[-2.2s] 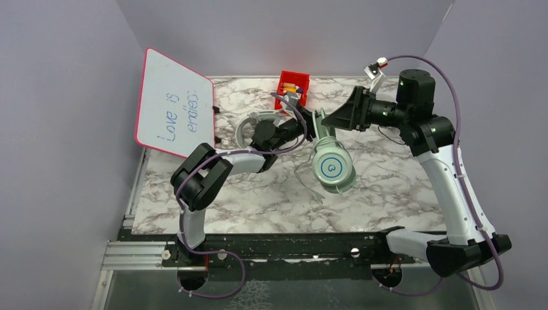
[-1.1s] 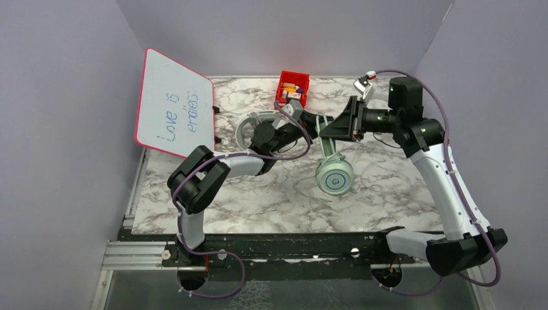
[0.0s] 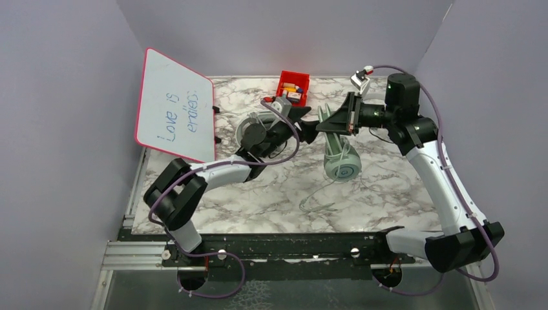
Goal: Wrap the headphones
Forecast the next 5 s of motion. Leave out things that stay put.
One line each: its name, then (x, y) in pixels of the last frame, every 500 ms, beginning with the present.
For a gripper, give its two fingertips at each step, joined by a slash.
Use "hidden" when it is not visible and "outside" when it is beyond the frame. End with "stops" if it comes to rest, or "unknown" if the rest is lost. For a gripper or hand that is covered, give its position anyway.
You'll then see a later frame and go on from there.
mint green headphones with cable: (339, 150) (339, 144) (337, 142) (332, 146) (328, 147) (327, 147) (325, 147) (318, 154) (318, 156) (318, 159) (320, 161)
robot's left gripper: (313, 109)/(327, 121) (288, 122)/(301, 124) (293, 129)/(305, 127) (293, 129)/(304, 125) (295, 133)/(303, 129) (303, 133)/(306, 131) (305, 133)/(306, 133) (300, 142)/(300, 142) (298, 143)/(298, 143) (298, 147)/(298, 147) (301, 150)/(301, 150)
robot's right gripper: (318, 127)/(318, 127) (322, 133)/(323, 133) (310, 150)/(311, 149) (303, 155)/(303, 154) (301, 152)/(301, 152) (300, 152)/(301, 151) (299, 153)/(300, 153) (296, 156)/(310, 146) (336, 138)/(353, 143) (331, 158)/(345, 173) (336, 162)/(347, 181)

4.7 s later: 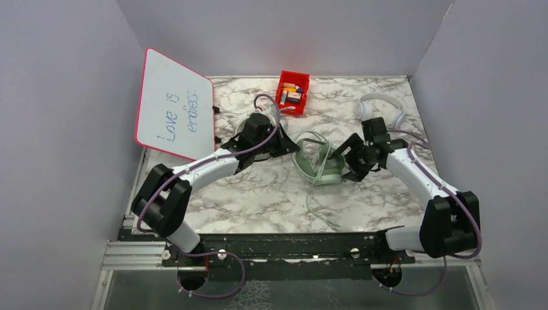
mint green headphones with cable: (319, 160) (320, 162) (320, 161) (320, 162) (320, 163) (320, 163) (320, 163) (320, 163) (320, 163) (315, 156) (312, 150)
robot's left gripper: (300, 149)/(300, 149) (300, 150)/(300, 150) (299, 153)/(300, 153) (289, 150)/(305, 151) (291, 149)/(302, 151) (292, 148)/(300, 150) (289, 149)/(294, 150) (286, 148)/(292, 149) (289, 149)/(289, 149) (284, 142)/(284, 142) (276, 129)/(276, 129)
robot's right gripper: (330, 158)/(343, 176) (334, 168)/(344, 187) (331, 177)/(333, 183) (329, 177)/(331, 185) (328, 176)/(330, 185) (328, 176)/(330, 185) (328, 176)/(330, 184) (328, 175)/(330, 184) (328, 175)/(330, 184) (335, 139)/(354, 149) (352, 139)/(368, 150)

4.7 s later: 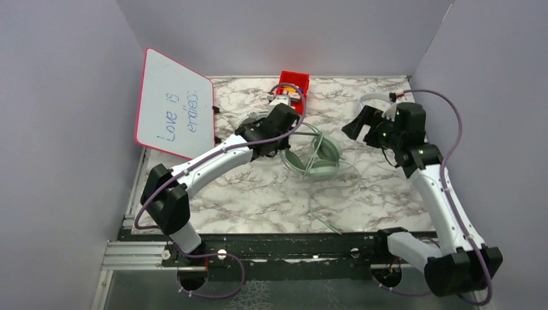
mint green headphones with cable: (313, 153) (312, 148) (311, 143) (311, 139) (312, 139) (313, 137) (315, 134) (314, 134) (306, 147) (298, 157) (296, 151)
robot's left gripper: (282, 140)/(282, 140) (275, 128)/(275, 128) (277, 129)/(277, 129) (279, 127)/(279, 127) (278, 125)/(278, 125) (279, 125)/(279, 125) (281, 121)/(281, 121) (278, 120)/(278, 120) (279, 127)/(279, 127) (267, 141)/(267, 141) (268, 134)/(268, 134)
robot's right gripper: (344, 128)/(365, 136) (345, 146)/(356, 162) (346, 161)/(350, 177) (346, 170)/(347, 175) (345, 169)/(347, 175) (345, 168)/(347, 175) (341, 169)/(342, 177) (350, 156)/(350, 156) (360, 108)/(360, 108) (361, 77)/(362, 77) (348, 70)/(348, 70)

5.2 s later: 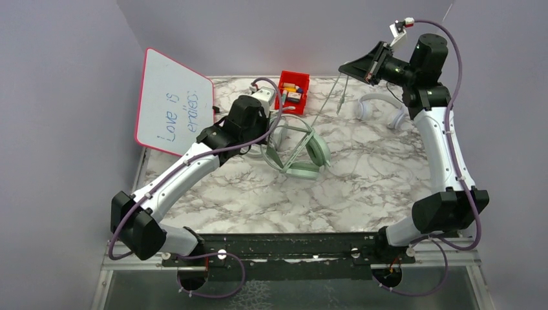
mint green headphones with cable: (296, 148) (307, 128) (313, 110) (319, 88) (319, 69) (324, 61) (332, 61) (336, 78) stops
robot's left gripper: (268, 131)/(268, 131) (272, 114)/(272, 114) (276, 99)/(276, 99) (278, 83)/(278, 83) (279, 70)/(279, 70) (281, 59)/(281, 59) (287, 58)/(287, 58) (295, 73)/(295, 73) stops
robot's right gripper: (341, 68)/(341, 68) (322, 78)/(322, 78) (319, 93)/(319, 93) (319, 113)/(319, 113) (314, 126)/(317, 129) (323, 135)/(339, 137) (338, 139)/(349, 161) (317, 144)/(321, 171) (306, 156)/(307, 170) (305, 157)/(305, 163) (305, 152)/(305, 154)

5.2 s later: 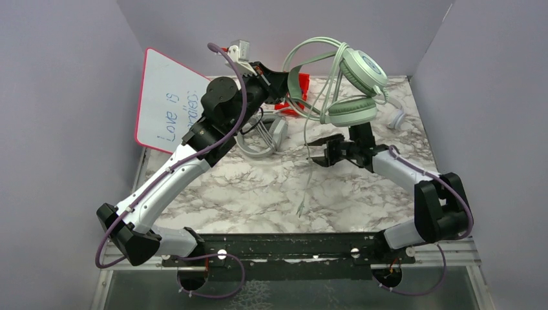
mint green headphones with cable: (339, 82) (338, 83) (338, 85) (338, 90) (337, 99) (335, 115) (326, 145) (322, 160) (319, 165) stops
robot's left gripper: (294, 73)/(294, 73) (294, 72)/(294, 72) (295, 77)/(295, 77) (296, 79)/(296, 79) (296, 78)/(296, 78) (292, 100)/(292, 100) (295, 134)/(295, 134) (289, 142)/(289, 142) (293, 145)/(293, 145) (293, 142)/(293, 142) (292, 137)/(292, 137)
robot's right gripper: (307, 144)/(308, 158) (323, 145)/(326, 166) (300, 151)/(304, 174) (299, 158)/(301, 174) (298, 163)/(298, 164) (329, 142)/(328, 143) (341, 104)/(341, 104) (344, 112)/(344, 112) (334, 131)/(334, 129) (325, 152)/(325, 151) (319, 151)/(317, 148)

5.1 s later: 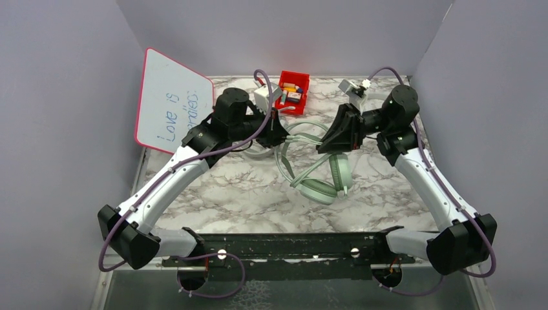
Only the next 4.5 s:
mint green headphones with cable: (316, 165) (316, 164) (315, 163) (315, 162) (300, 171) (280, 176) (269, 181) (266, 183) stops
robot's left gripper: (292, 137)/(292, 137) (291, 136)/(291, 136) (293, 131)/(293, 131) (292, 134)/(292, 134) (282, 151)/(282, 151) (252, 162)/(252, 162) (242, 174)/(242, 174) (232, 182)/(239, 178) (220, 187)/(235, 176) (215, 166)/(233, 156)
robot's right gripper: (318, 150)/(316, 148) (313, 154)/(312, 153) (311, 154)/(308, 149) (308, 143)/(306, 139) (309, 116)/(312, 109) (308, 115)/(316, 109) (308, 120)/(316, 114) (309, 118)/(319, 113) (313, 113)/(324, 110) (338, 103)/(357, 105)

